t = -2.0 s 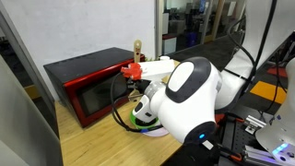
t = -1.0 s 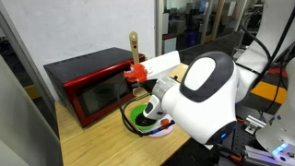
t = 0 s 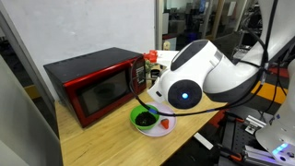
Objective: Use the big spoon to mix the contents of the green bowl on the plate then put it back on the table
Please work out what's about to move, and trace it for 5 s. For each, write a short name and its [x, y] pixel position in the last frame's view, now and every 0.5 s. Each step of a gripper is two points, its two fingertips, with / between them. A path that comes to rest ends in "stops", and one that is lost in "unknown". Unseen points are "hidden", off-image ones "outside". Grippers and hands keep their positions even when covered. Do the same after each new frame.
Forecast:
wooden spoon: [165, 69] [173, 68] [181, 67] [192, 60] [206, 59] [211, 59] [214, 59] [218, 62] [220, 65] [215, 69] [209, 72]
gripper: [161, 74]/[165, 74] [170, 71]/[174, 72] [178, 66]/[181, 68] [187, 60]/[190, 63] [202, 59]/[204, 61] [209, 60]/[210, 62] [209, 60]/[210, 62] [214, 63]/[214, 65] [218, 65]/[217, 67] [209, 70]/[208, 72] [203, 71]/[201, 73]

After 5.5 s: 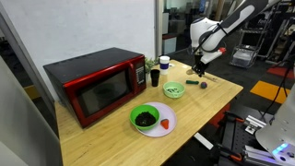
wooden spoon: [202, 76] [203, 80] [202, 80] [199, 80] [196, 83] [196, 86] [197, 89] [197, 92] [197, 95] stops
gripper: [202, 74]/[200, 76] [203, 78]/[201, 79] [204, 78]/[201, 79] [203, 78]/[200, 80] [197, 83]/[195, 83] [197, 84]/[195, 85] [199, 88]/[196, 88] [198, 92]/[196, 92] [199, 93]/[195, 93] [201, 88]/[191, 90] [201, 81]/[191, 84]

